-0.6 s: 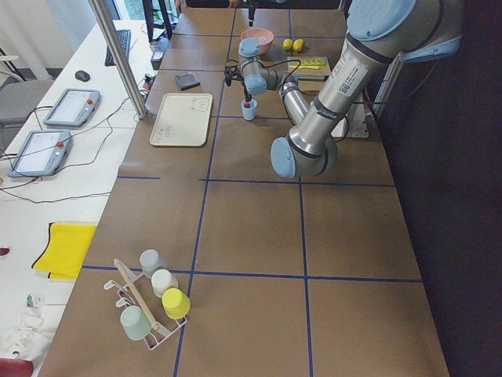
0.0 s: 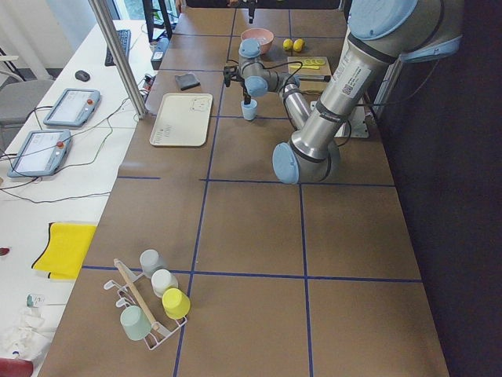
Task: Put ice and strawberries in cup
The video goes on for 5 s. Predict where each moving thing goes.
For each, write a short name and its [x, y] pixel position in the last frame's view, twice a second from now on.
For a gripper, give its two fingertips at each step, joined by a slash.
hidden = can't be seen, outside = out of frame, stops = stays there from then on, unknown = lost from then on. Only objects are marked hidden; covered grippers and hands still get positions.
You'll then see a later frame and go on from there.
robot's left gripper: [246, 107]/[245, 93] [243, 136]/[247, 123] [235, 193]/[245, 178] [241, 248]/[252, 227] [252, 258]/[260, 233] [254, 256]/[259, 227] [253, 255]/[258, 227] [250, 252]/[257, 224] [246, 256]/[252, 228] [247, 271]/[253, 243] [240, 281]/[248, 252]
robot's right gripper: [248, 21]/[249, 16] [246, 5]/outside outside outside outside outside outside stops

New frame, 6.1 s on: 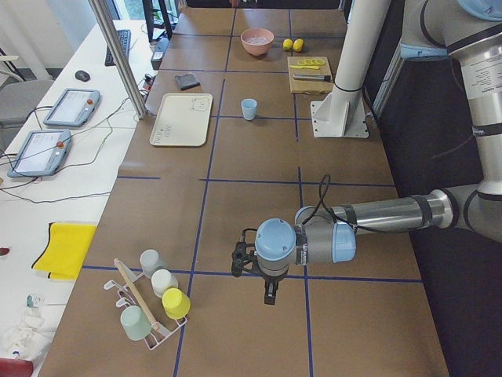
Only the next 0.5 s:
robot's left gripper: [269, 295]/[273, 265] [279, 295]/[277, 265]

